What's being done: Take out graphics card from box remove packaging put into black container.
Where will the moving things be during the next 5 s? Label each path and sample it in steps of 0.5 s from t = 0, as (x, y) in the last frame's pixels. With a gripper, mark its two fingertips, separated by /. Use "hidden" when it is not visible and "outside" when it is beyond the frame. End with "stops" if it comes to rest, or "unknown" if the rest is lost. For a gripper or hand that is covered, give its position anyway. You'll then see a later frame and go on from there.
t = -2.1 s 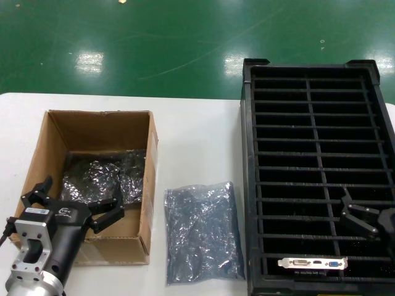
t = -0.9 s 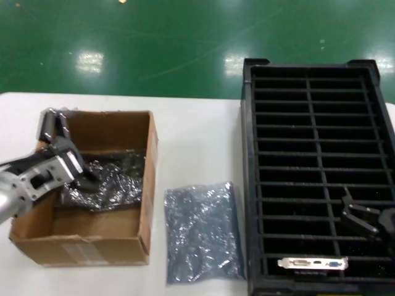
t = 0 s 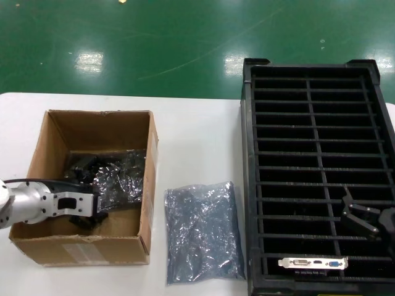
graphics card: (99, 182) (100, 179) (101, 173) (102, 168) (94, 154) (101, 148) (121, 152) (141, 166) (149, 175) (148, 173) (147, 170)
translucent anti-static bag: (106, 180) (106, 177) (107, 172) (108, 166) (101, 152) (109, 146) (132, 149) (151, 164) (159, 175) (158, 172) (157, 170)
robot's left gripper: (106, 166)/(105, 213) (109, 172)/(108, 206) (109, 174)/(109, 189) (104, 167)/(104, 172) (90, 142)/(90, 145) (78, 115)/(78, 119) (106, 115)/(106, 118) (146, 154)/(145, 157) (148, 157)/(147, 161) stops
robot's right gripper: (348, 189)/outside (348, 189)/outside (348, 189)/outside (348, 189)/outside (348, 189)/outside (348, 189)/outside (348, 189)/outside (348, 189)/outside (344, 185)/outside (279, 153)/(343, 132) (243, 159)/(292, 127)

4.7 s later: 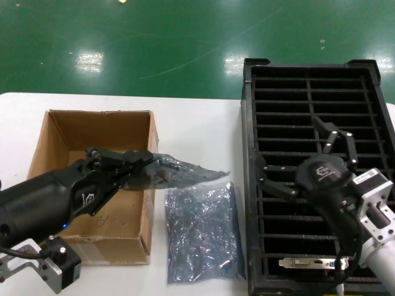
translucent anti-static bag: (157, 170) (157, 170) (156, 170) (155, 171) (154, 172) (154, 171) (152, 171) (147, 171) stops
robot's right gripper: (258, 151)/(317, 123) (234, 166)/(272, 135) (227, 171)/(243, 153) (225, 181)/(230, 175) (215, 178)/(217, 175) (219, 167)/(221, 164) (205, 181)/(207, 177) (198, 172)/(200, 168) (186, 196)/(187, 193) (189, 178)/(191, 175) (191, 188)/(193, 185)

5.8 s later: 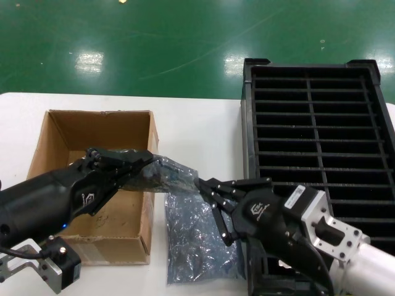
robot's right gripper: (198, 183)/(200, 180) (195, 196)/(198, 193) (200, 195)/(202, 192) (195, 199)/(198, 196) (191, 188)/(193, 185) (192, 179)/(194, 176) (180, 187)/(182, 183) (174, 197)/(179, 189) (166, 190)/(177, 175) (168, 181)/(173, 175) (181, 186)/(186, 179)

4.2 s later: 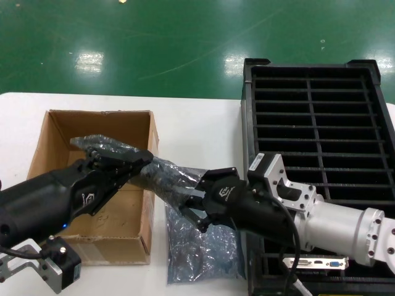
graphics card: (146, 170) (149, 171) (157, 174) (228, 180) (289, 185) (283, 197) (293, 204) (302, 249) (308, 240) (310, 242) (313, 244)
translucent anti-static bag: (146, 171) (148, 172) (150, 172) (159, 152) stops
robot's right gripper: (165, 187)/(173, 176) (171, 179)/(176, 173) (193, 191)/(198, 184) (258, 199)/(263, 191) (319, 204)/(325, 197) (316, 207)/(321, 200) (326, 219)/(330, 210) (338, 250)/(337, 240) (342, 242)/(341, 232) (346, 244)/(345, 234) (345, 246)/(344, 237)

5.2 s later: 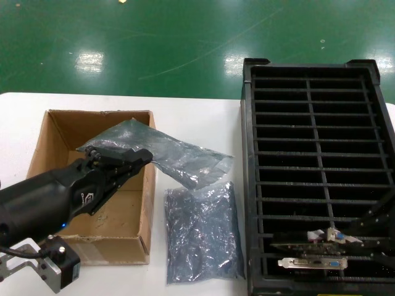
graphics card: (312, 241) (312, 237) (318, 240) (315, 242) (312, 239) (309, 237) (299, 243) stops
translucent anti-static bag: (159, 153) (159, 153) (159, 153) (159, 153) (159, 153) (159, 153) (159, 153) (159, 153) (165, 155) (196, 165) (217, 181)
robot's left gripper: (148, 157)/(147, 161) (148, 157)/(147, 161) (148, 157)/(147, 161) (148, 157)/(147, 161) (148, 157)/(147, 161) (148, 157)/(147, 161) (148, 157)/(147, 161) (148, 157)/(147, 161) (150, 156)/(150, 159) (190, 135)/(192, 139) (194, 172)/(197, 175)
robot's right gripper: (344, 242)/(344, 233) (344, 239)/(343, 230) (349, 241)/(348, 232) (344, 242)/(343, 233) (331, 236)/(329, 228) (313, 239)/(310, 217) (306, 239)/(304, 226) (311, 164)/(313, 160) (378, 142)/(386, 135) (373, 150)/outside (367, 161)/outside

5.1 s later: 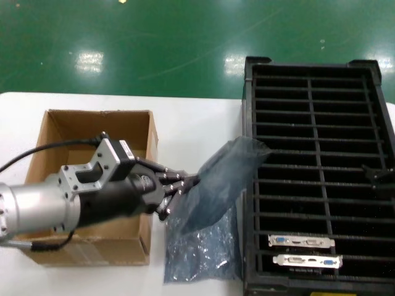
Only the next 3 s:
translucent anti-static bag: (215, 186) (203, 178) (201, 168) (201, 171) stops
robot's left gripper: (193, 178)/(196, 182) (173, 167)/(180, 175) (141, 89)/(166, 117) (90, 33)/(138, 89) (72, 49)/(137, 103) (63, 77)/(132, 117) (56, 112)/(125, 138)
robot's right gripper: (367, 162)/outside (366, 166)/outside (366, 167)/outside (354, 168)/outside (328, 168)/(383, 123) (317, 165)/(377, 128) (321, 166)/(385, 139)

